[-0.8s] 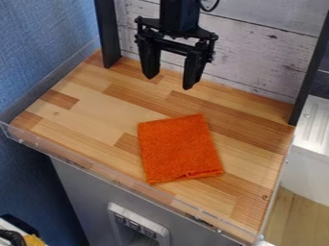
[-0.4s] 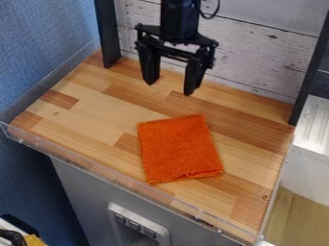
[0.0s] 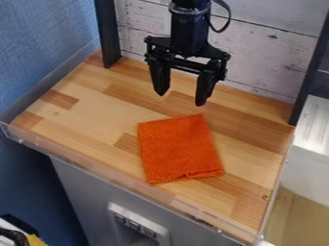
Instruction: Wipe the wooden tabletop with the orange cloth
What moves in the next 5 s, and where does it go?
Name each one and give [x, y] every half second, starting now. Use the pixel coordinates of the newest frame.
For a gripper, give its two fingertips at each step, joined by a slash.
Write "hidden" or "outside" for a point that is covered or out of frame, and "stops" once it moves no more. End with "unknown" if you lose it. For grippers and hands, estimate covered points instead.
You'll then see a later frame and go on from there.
orange cloth: [178, 149] [179, 149] [179, 149] [179, 148] [186, 142] [194, 135] [197, 131] stops
black robot gripper: [161, 96]/[199, 106] [167, 111]/[195, 119] [172, 127]/[190, 131] [178, 143]/[185, 144] [186, 140]/[191, 141] [194, 133]/[199, 134] [195, 120]/[206, 123] [172, 93]/[197, 100] [144, 64]/[173, 71] [119, 42]/[149, 48] [107, 43]/[136, 49]

